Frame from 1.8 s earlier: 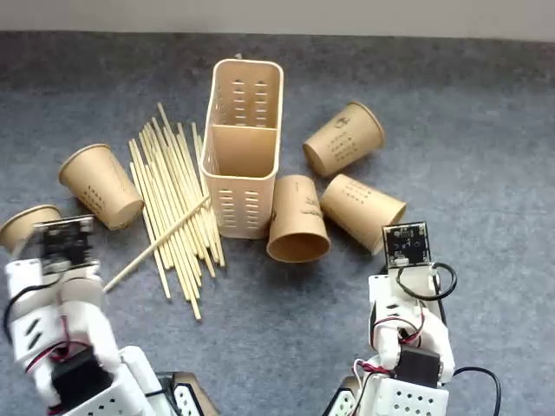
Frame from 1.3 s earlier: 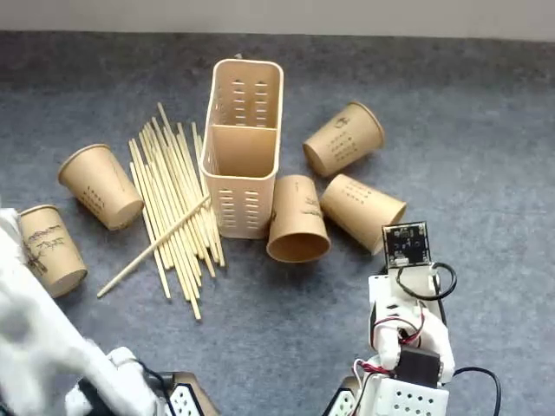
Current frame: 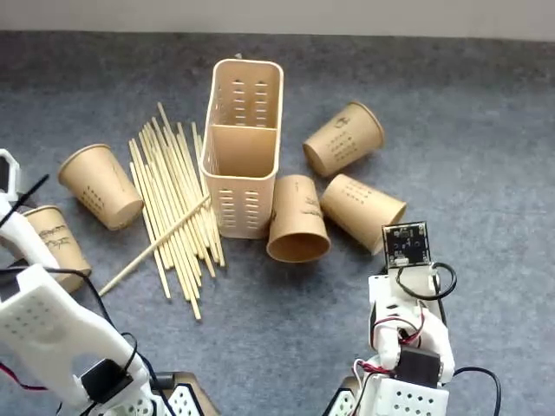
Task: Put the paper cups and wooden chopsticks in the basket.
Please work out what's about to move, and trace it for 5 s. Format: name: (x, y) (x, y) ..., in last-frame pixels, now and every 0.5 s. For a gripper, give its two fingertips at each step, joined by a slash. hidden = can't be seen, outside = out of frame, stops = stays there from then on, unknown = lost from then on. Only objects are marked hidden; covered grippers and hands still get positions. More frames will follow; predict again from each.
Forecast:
brown paper cup: (49, 250) (33, 248) (17, 247) (4, 238) (165, 49) (211, 43) (240, 45) (243, 61) (247, 77) (250, 88) (251, 92)
left gripper: (17, 234)/(36, 224) (15, 232)/(29, 225) (12, 230)/(23, 225) (0, 208)/(7, 205) (154, 36)/(165, 40) (211, 36)/(221, 41) (243, 40)/(256, 46) (240, 49)/(259, 56) (238, 57)/(262, 67) (210, 79)/(236, 87) (145, 121)/(168, 122)
right gripper: (391, 260)/(407, 260) (391, 260)/(407, 260) (391, 260)/(407, 260) (391, 260)/(407, 260) (391, 260)/(407, 260) (391, 260)/(407, 260) (391, 260)/(406, 260) (389, 260)/(405, 260) (388, 259)/(405, 259) (386, 254)/(404, 253) (383, 242)/(402, 238)

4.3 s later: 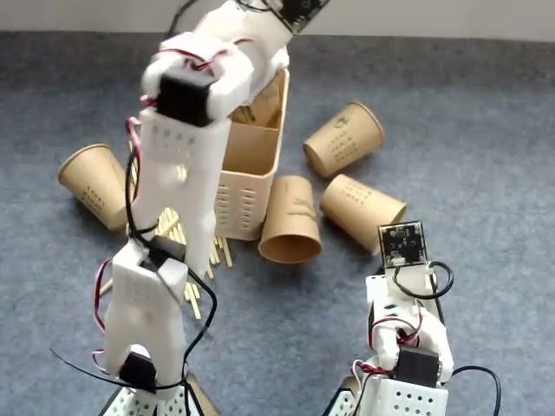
brown paper cup: (249, 87) (251, 90) (253, 94) stops
brown paper cup: (363, 211) (363, 211) (363, 211) (364, 211) (367, 211) (360, 222) (360, 222) (359, 220) (350, 205) (319, 152) (288, 99)
left gripper: (236, 62)/(264, 73) (171, 104)/(195, 108) (106, 147)/(127, 143) (52, 181)/(71, 172) (45, 184)/(63, 176) (45, 184)/(63, 176) (64, 175)/(80, 162) (69, 170)/(82, 159) (76, 170)/(88, 160) (68, 167)/(79, 158) (60, 165)/(69, 156)
right gripper: (388, 259)/(404, 259) (384, 247)/(403, 244) (381, 235)/(402, 229) (380, 224)/(402, 217) (390, 217)/(408, 218) (399, 218)/(416, 227) (388, 222)/(406, 236) (383, 222)/(395, 237) (369, 217)/(378, 225) (341, 155)/(349, 157) (312, 93)/(319, 88)

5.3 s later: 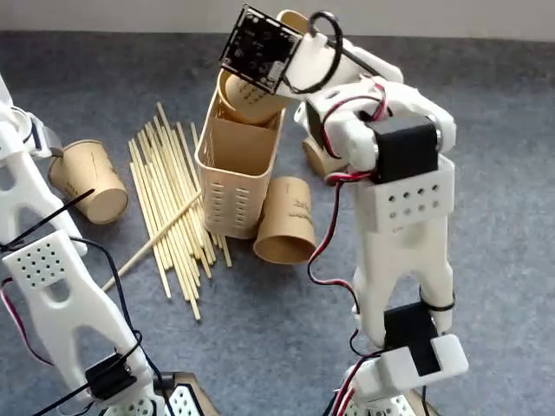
brown paper cup: (88, 180) (82, 185) (82, 185) (84, 186) (88, 191) (92, 195) (95, 199) (102, 215) (82, 136) (213, 30) (273, 33)
brown paper cup: (269, 68) (276, 45) (257, 66) (255, 76) (254, 82) (254, 88) stops
left gripper: (55, 163)/(63, 154) (51, 163)/(59, 154) (51, 163)/(59, 154) (49, 163)/(59, 152) (45, 164)/(58, 147) (44, 169)/(60, 147) (56, 191)/(72, 169) (64, 192)/(72, 185) (50, 116)/(58, 109) (186, 21)/(197, 16) (253, 17)/(264, 14)
right gripper: (295, 56)/(302, 47) (297, 36)/(304, 28) (276, 57)/(286, 41) (298, 78)/(316, 55) (350, 116)/(373, 101) (393, 148)/(419, 140) (399, 151)/(425, 144) (402, 153)/(428, 146) (397, 168)/(422, 161) (380, 241)/(402, 237) (375, 276)/(394, 270)

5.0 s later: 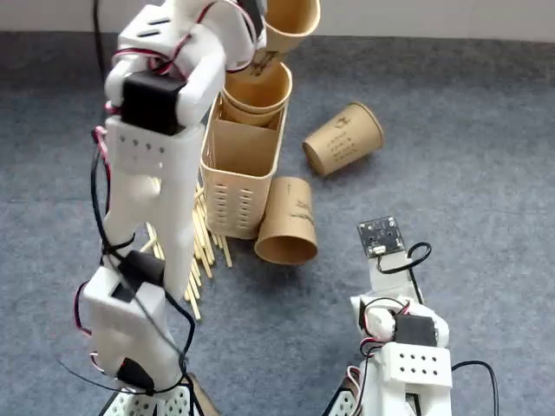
brown paper cup: (273, 33) (271, 54) (256, 80) (256, 80) (256, 80) (256, 80) (252, 79) stops
brown paper cup: (344, 139) (344, 139) (344, 139) (344, 139) (343, 139) (342, 139) (324, 149) (310, 157) stops
left gripper: (253, 17)/(264, 14) (247, 36)/(271, 28) (156, 39)/(182, 26) (76, 137)/(101, 119) (86, 167)/(112, 152) (95, 198)/(123, 185) (95, 198)/(123, 185) (96, 198)/(125, 186) (101, 199)/(133, 186) (104, 202)/(137, 190) (104, 203)/(137, 192)
right gripper: (375, 276)/(394, 270) (375, 276)/(394, 270) (388, 255)/(409, 251) (421, 166)/(446, 168) (396, 143)/(421, 146) (371, 120)/(395, 125) (357, 137)/(374, 144) (345, 151)/(359, 157) (346, 151)/(370, 147) (310, 226)/(332, 215) (299, 257)/(311, 246)

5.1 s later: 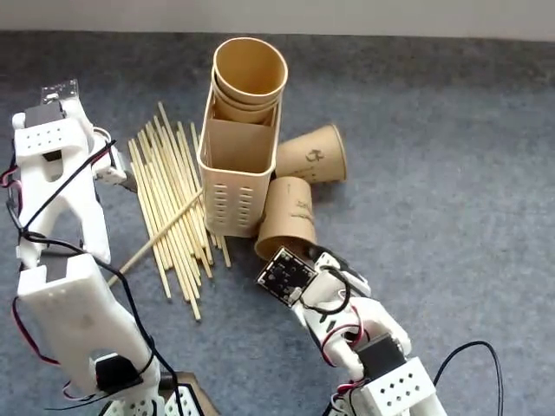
brown paper cup: (286, 222) (286, 222) (286, 222) (286, 222) (285, 222) (286, 217) (294, 174) (283, 74) (269, 42) (254, 61) (250, 71)
left gripper: (104, 203)/(137, 192) (104, 203)/(137, 192) (105, 207)/(139, 197) (105, 207)/(140, 198) (105, 207)/(140, 198) (105, 207)/(140, 198) (106, 208)/(141, 199) (109, 211)/(148, 203) (109, 211)/(149, 202) stops
right gripper: (299, 258)/(310, 248) (300, 260)/(315, 242) (300, 257)/(317, 228) (299, 256)/(316, 226) (298, 243)/(312, 218) (303, 228)/(313, 216) (316, 173)/(327, 165) (315, 68)/(327, 61) (302, 33)/(315, 26) (283, 54)/(295, 49) (304, 61)/(331, 55)

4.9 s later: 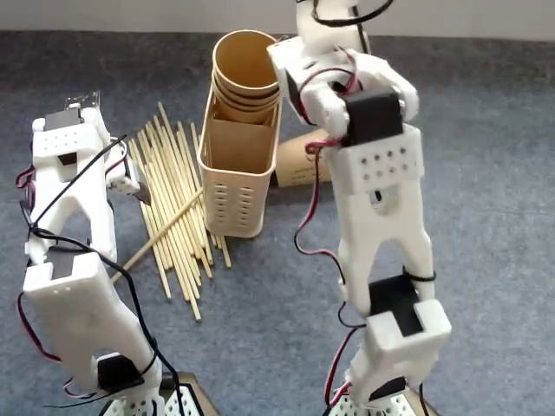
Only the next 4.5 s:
brown paper cup: (310, 157) (310, 157) (310, 157) (311, 156) (309, 158) (306, 161) (312, 132) (331, 55) (280, 52) (244, 58)
right gripper: (281, 54)/(309, 43) (397, 90)/(421, 101) (342, 139)/(356, 165) (332, 142)/(347, 163) (329, 144)/(343, 161) (328, 147)/(340, 158) (337, 121)/(347, 126) (359, 50)/(369, 50) (305, 44)/(314, 40) (249, 73)/(259, 64)

